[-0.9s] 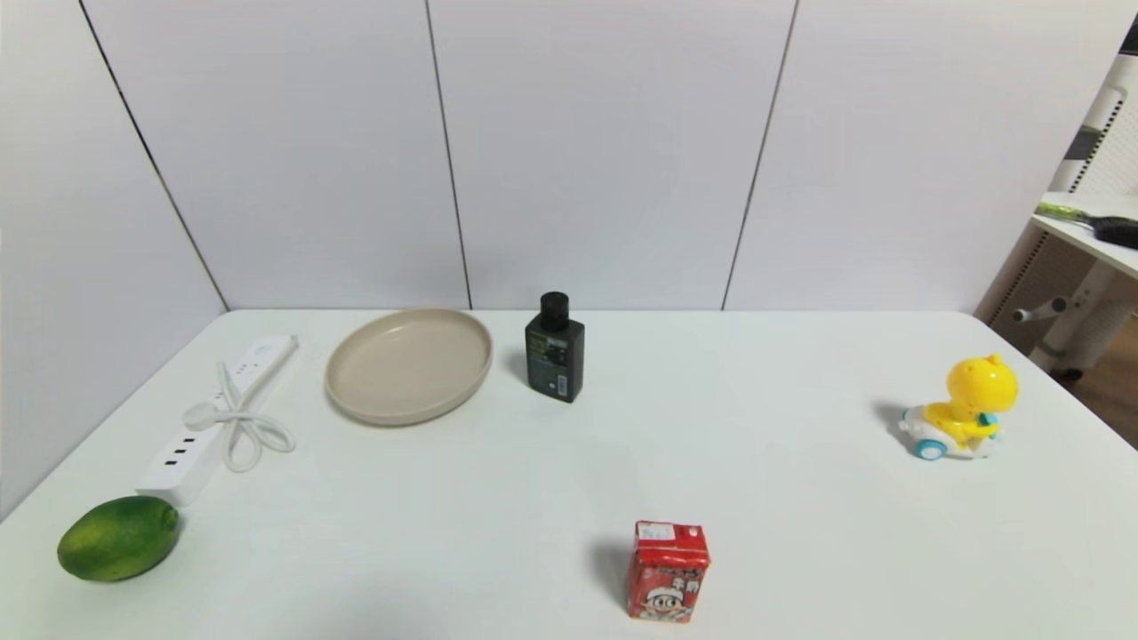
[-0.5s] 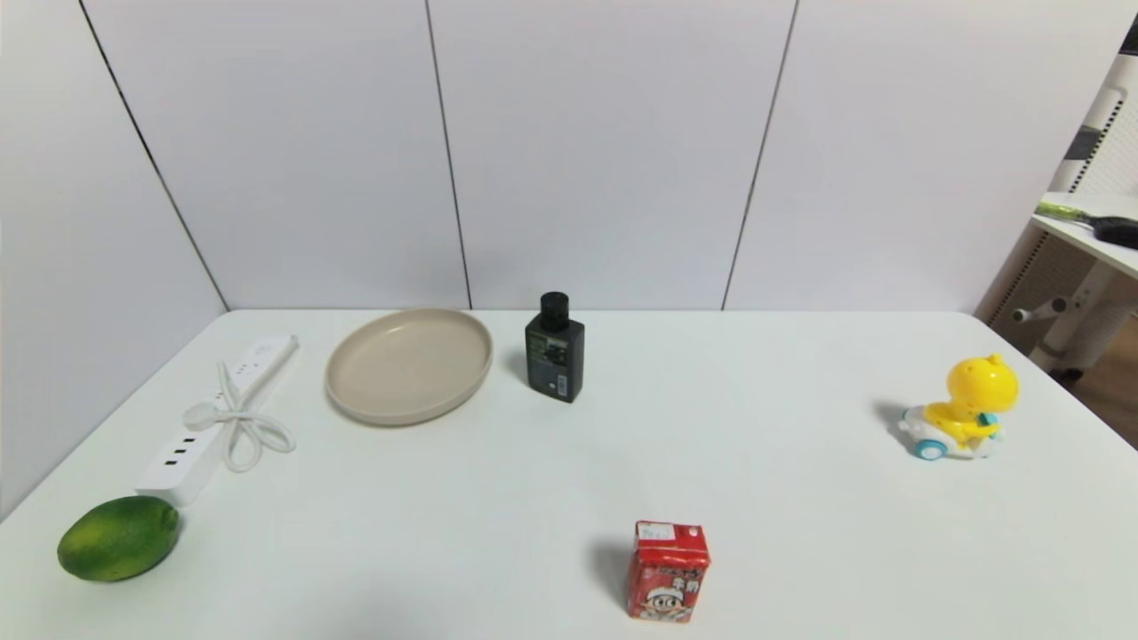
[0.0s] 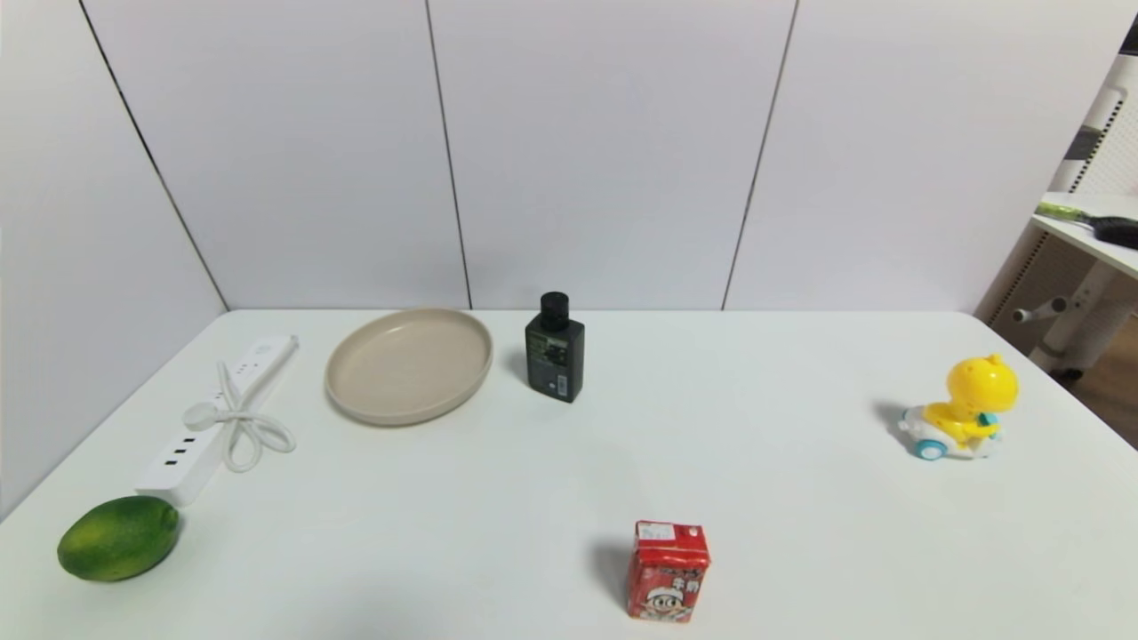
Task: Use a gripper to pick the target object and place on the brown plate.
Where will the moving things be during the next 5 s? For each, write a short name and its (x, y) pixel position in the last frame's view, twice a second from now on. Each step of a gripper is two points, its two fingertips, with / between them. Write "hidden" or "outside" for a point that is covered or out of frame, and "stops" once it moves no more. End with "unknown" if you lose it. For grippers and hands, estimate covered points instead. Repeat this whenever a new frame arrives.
white power strip: (221, 414) (221, 414) (221, 414) (221, 414) (221, 414) (221, 414) (221, 414) (221, 414) (219, 416) (212, 400) (210, 327)
black robot gripper: outside (39, 460)/(34, 448) (132, 271)/(126, 263) (193, 277)/(190, 270) (240, 360)/(241, 351) (266, 393)/(271, 383) (272, 407)/(282, 392) (249, 416)/(270, 397) (241, 418)/(265, 401) (233, 398)/(260, 384) (224, 336)/(258, 320)

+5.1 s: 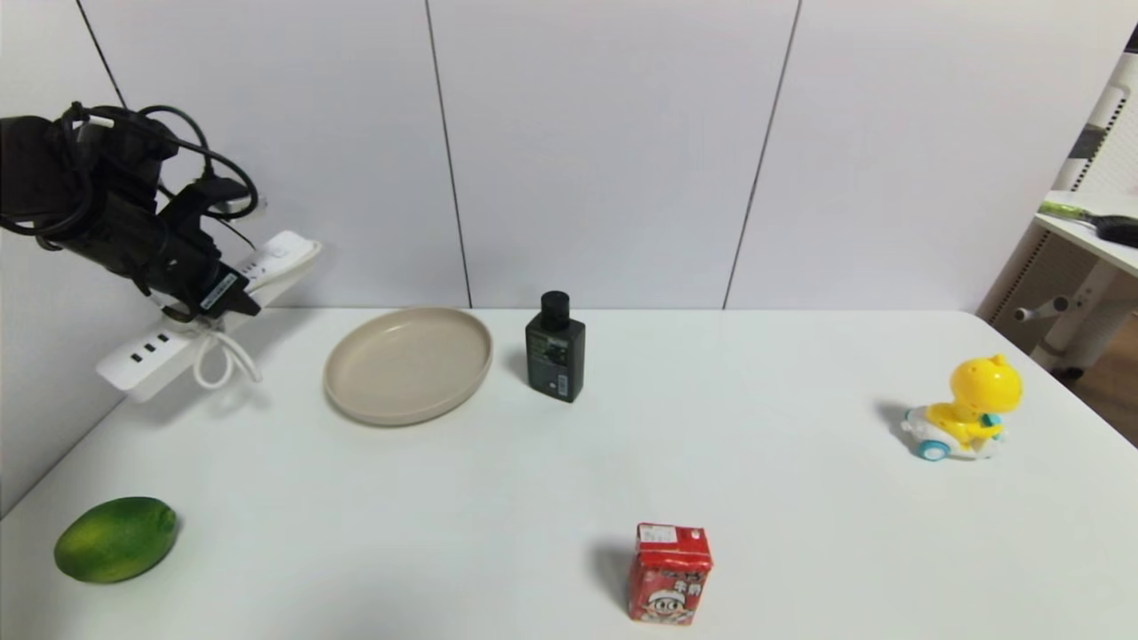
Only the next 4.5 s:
white power strip: (210, 316) (297, 321) (383, 325) (398, 328) (403, 331) stops
black robot gripper: (222, 327)/(258, 311) (294, 337)/(334, 324) (366, 347)/(410, 338) (345, 307)/(375, 299) (310, 259)/(323, 251) (274, 211)/(272, 204) (144, 423)/(139, 417) (16, 638)/(9, 633) outside outside

